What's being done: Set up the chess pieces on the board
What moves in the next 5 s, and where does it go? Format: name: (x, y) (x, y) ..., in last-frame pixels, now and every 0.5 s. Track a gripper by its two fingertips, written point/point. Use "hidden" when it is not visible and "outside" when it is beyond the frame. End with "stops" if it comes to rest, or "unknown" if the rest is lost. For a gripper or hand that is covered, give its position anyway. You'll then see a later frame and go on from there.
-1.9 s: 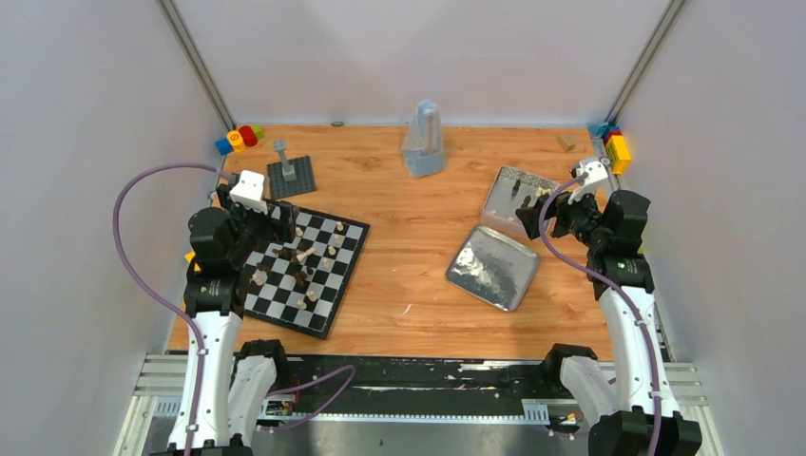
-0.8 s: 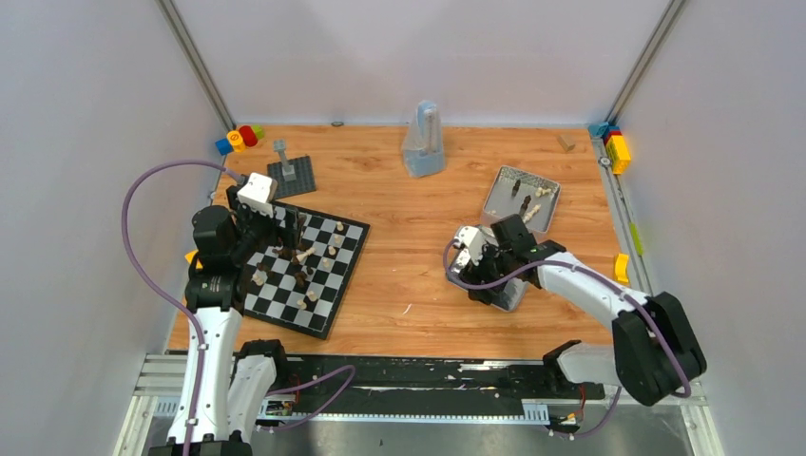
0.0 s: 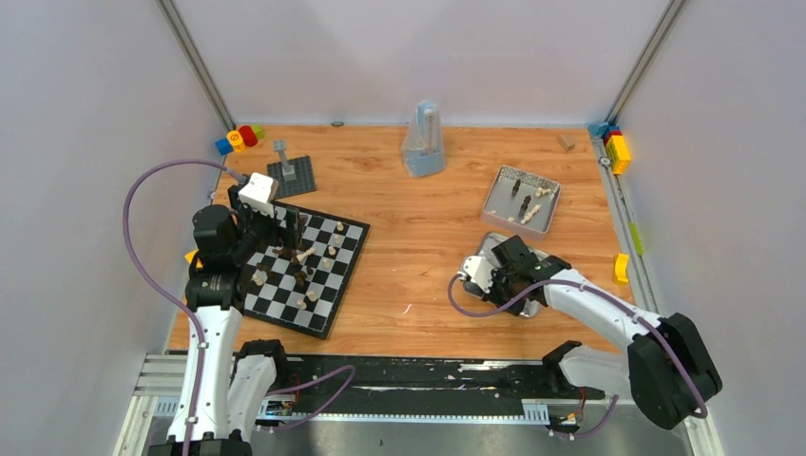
flat silver tin lid: (510, 275) (539, 285) stops
metal tin holding chess pieces: (520, 202) (520, 202) (520, 202) (520, 202) (521, 203) (530, 206) (547, 212) (555, 214) stops
robot's left gripper: (270, 202)/(306, 215) (271, 202)/(306, 216) (272, 203)/(307, 216) (274, 203)/(308, 217) (275, 204)/(310, 218) (276, 205)/(310, 219) (277, 206)/(310, 219) (264, 207)/(299, 219) (250, 225)/(286, 233) stops
robot's right gripper: (500, 309)/(500, 308) (535, 324)/(535, 322) (515, 286)/(525, 265) (504, 244)/(519, 226) (511, 232)/(517, 224) (533, 232)/(534, 231) (556, 243)/(557, 242) (518, 230)/(533, 208) (410, 234)/(423, 221) (372, 248)/(382, 247) (361, 250)/(367, 251)

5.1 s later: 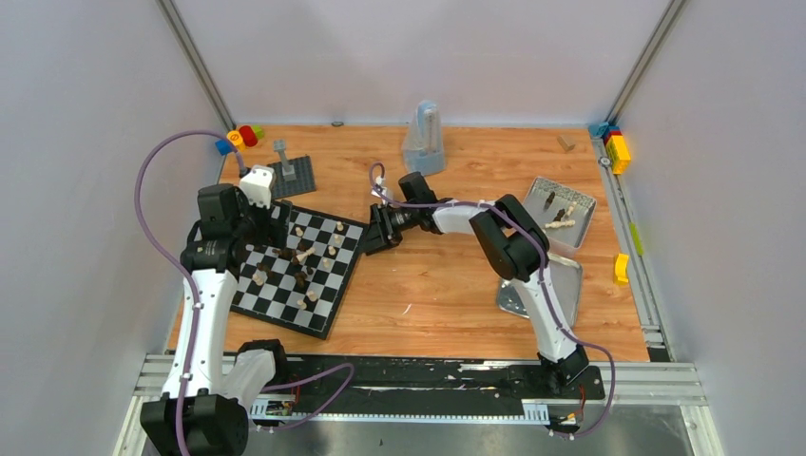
black and white chessboard: (298, 267) (297, 266) (312, 261) (360, 251) (386, 245) (389, 245) (392, 244) (400, 249) (409, 255) (418, 262) (418, 261)
light wooden pawn: (298, 232) (297, 231) (315, 227) (368, 217) (397, 213) (401, 212) (405, 212) (410, 216) (415, 222) (420, 228) (420, 227)
light wooden chess piece: (311, 295) (311, 295) (330, 291) (382, 282) (409, 277) (412, 276) (416, 276) (427, 280) (440, 285) (454, 289) (456, 286)
light wooden chess piece: (301, 304) (300, 304) (319, 300) (372, 289) (399, 283) (402, 283) (405, 282) (417, 287) (431, 292) (446, 298) (449, 296)
dark wooden chess piece: (276, 251) (275, 251) (293, 246) (346, 235) (375, 229) (378, 229) (382, 228) (388, 234) (395, 242) (403, 250) (403, 249)
tall light wooden chess piece: (259, 276) (258, 276) (277, 271) (330, 258) (358, 251) (361, 251) (364, 250) (373, 257) (384, 266) (395, 275) (397, 275)
robot's left gripper: (249, 218)/(286, 227) (249, 217)/(286, 225) (249, 217)/(286, 225) (251, 216)/(288, 226) (269, 220)/(300, 229) (310, 208)/(336, 208) (333, 227)/(356, 225) (349, 246)/(369, 244) (357, 272)/(376, 272) (349, 262)/(371, 266) (354, 260)/(374, 263)
robot's right gripper: (360, 250)/(366, 252) (356, 247)/(359, 249) (368, 244)/(369, 244) (427, 238)/(428, 238) (461, 232)/(467, 237) (466, 228)/(478, 231) (473, 230)/(486, 229) (479, 232)/(493, 231) (483, 229)/(498, 226) (479, 235)/(494, 232) (475, 246)/(488, 244)

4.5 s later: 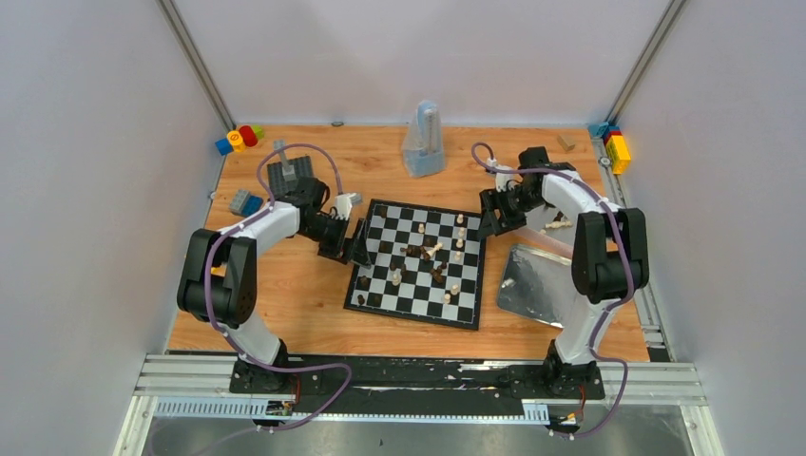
light wooden pawn: (421, 228) (420, 227) (419, 225) (419, 225) (419, 225) hidden hidden hidden hidden (460, 223) hidden
robot's left gripper: (349, 262)/(371, 266) (354, 260)/(374, 263) (361, 266)/(378, 268) (349, 256)/(370, 261) (316, 214)/(344, 230) (309, 203)/(338, 220) (307, 202)/(337, 220) (306, 204)/(336, 222) stops
robot's right gripper: (479, 236)/(494, 233) (474, 245)/(488, 243) (469, 225)/(482, 224) (479, 216)/(494, 211) (435, 222)/(448, 207) (420, 229)/(427, 217) (419, 228)/(423, 221) (419, 224)/(421, 222) (438, 215)/(440, 213) (457, 214)/(459, 212) (464, 231)/(466, 229)

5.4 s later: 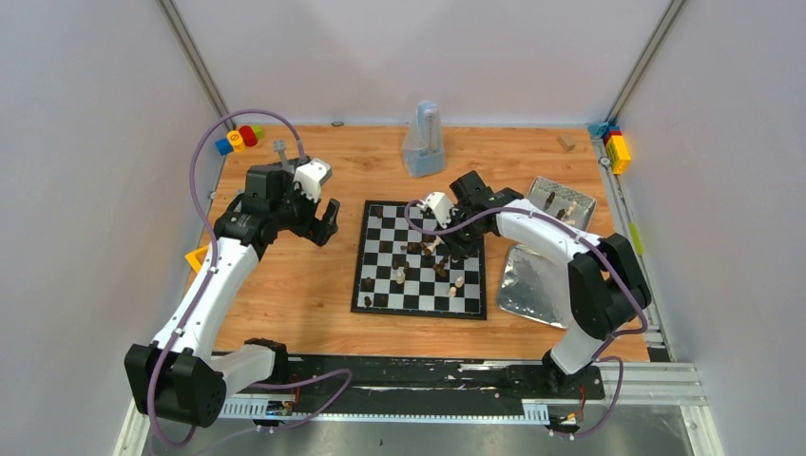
robot's right gripper: (455, 257)/(456, 254) (456, 261)/(457, 259) (453, 269)/(463, 254) (455, 270)/(463, 257) (455, 279)/(462, 269) (458, 281)/(460, 277) (470, 289)/(472, 285) (468, 295)/(477, 279) (453, 295)/(460, 276) (450, 296)/(452, 289) (456, 299)/(457, 295)

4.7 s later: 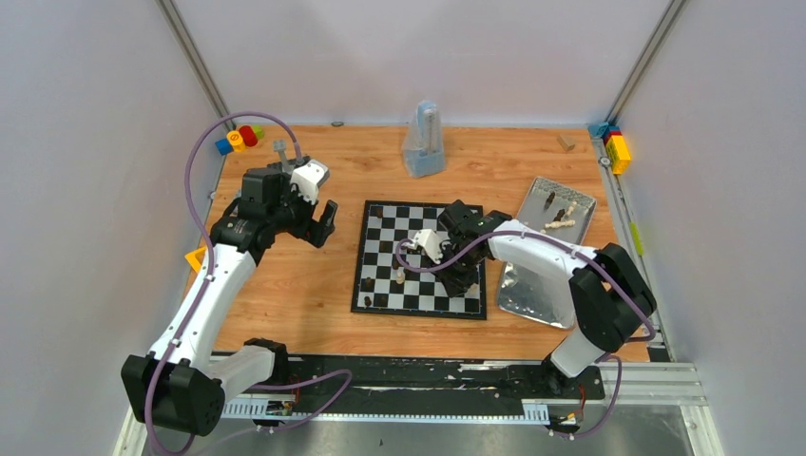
robot's left gripper: (304, 209)/(333, 228) (302, 209)/(332, 228) (302, 209)/(332, 228) (302, 211)/(332, 229) (302, 212)/(332, 231) (302, 211)/(331, 230) (293, 210)/(325, 227) (292, 209)/(324, 226) (292, 209)/(324, 226) (291, 209)/(323, 225) (256, 206)/(293, 213)
robot's right gripper: (450, 295)/(451, 291) (462, 305)/(464, 301) (471, 310)/(472, 306) (472, 308)/(473, 304) (469, 312)/(475, 295) (442, 275)/(448, 256) (404, 278)/(407, 265) (403, 269)/(406, 257) (405, 269)/(408, 260) (400, 257)/(402, 253) (377, 231)/(378, 227)

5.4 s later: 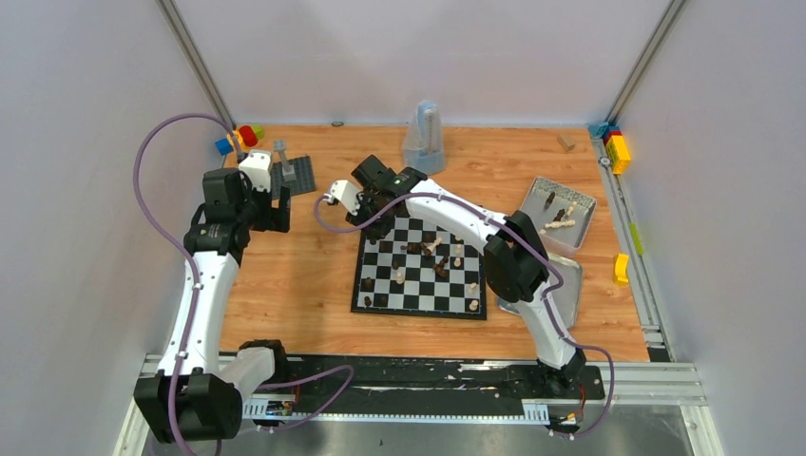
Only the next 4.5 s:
tall light wooden chess piece: (399, 275) (399, 275) (399, 275) (399, 275) (399, 275) (399, 275) (399, 275) (409, 278) (424, 285) (440, 291)
robot's right gripper: (372, 237)/(374, 233) (371, 240)/(372, 236) (371, 240)/(372, 236) (371, 240)/(372, 237) (369, 244)/(373, 233) (375, 247)/(381, 229) (392, 269)/(397, 253) (399, 280)/(402, 268) (399, 278)/(399, 275) (440, 291)/(441, 288)

